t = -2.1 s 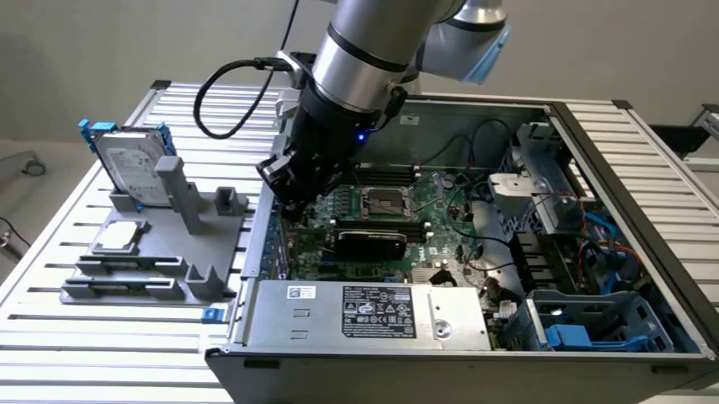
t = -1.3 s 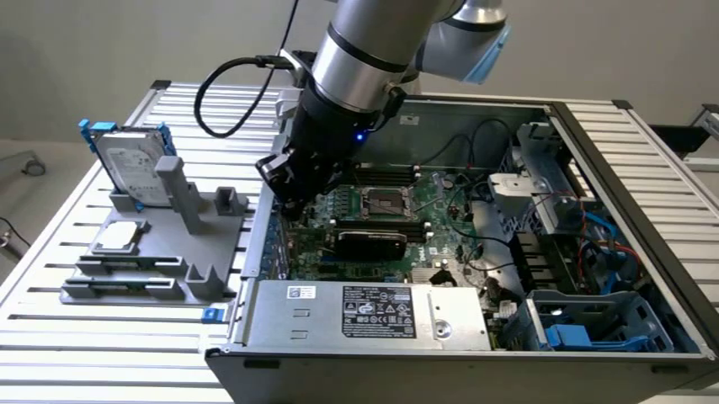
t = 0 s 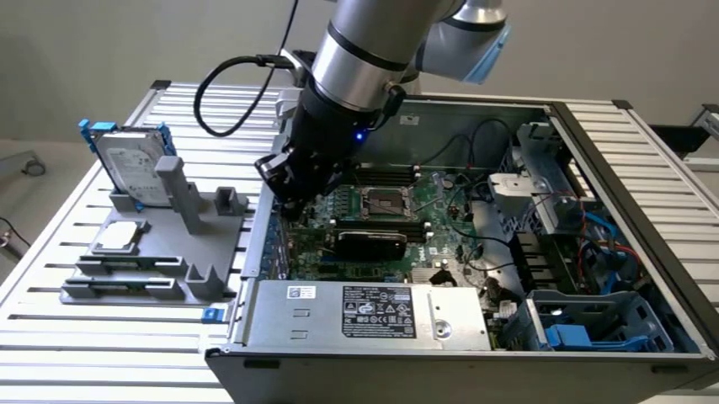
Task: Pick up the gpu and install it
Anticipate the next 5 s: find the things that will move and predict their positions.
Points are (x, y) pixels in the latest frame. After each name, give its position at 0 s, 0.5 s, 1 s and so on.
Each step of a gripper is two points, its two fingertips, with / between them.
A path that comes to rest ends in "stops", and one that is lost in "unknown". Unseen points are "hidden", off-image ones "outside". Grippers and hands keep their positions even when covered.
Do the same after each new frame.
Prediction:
gripper: (290, 216)/(290, 216) (290, 218)/(290, 218) (290, 219)/(290, 219) (290, 220)/(290, 220) (290, 218)/(290, 218) (292, 212)/(291, 212) (298, 211)/(298, 211) (311, 214)/(310, 214) (321, 216)/(321, 216) (326, 216)/(326, 216) (329, 214)/(329, 214)

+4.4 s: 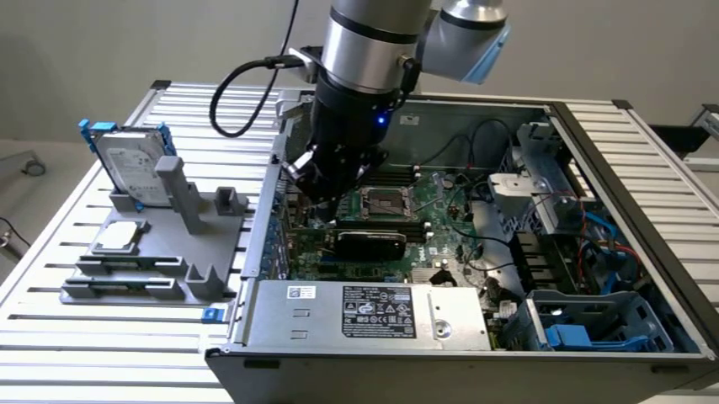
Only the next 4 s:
gripper: (325, 216)/(325, 216) (329, 214)/(328, 215) (332, 213)/(332, 213) (335, 212)/(335, 212) (338, 213)/(338, 213) (340, 213)/(340, 213) stops

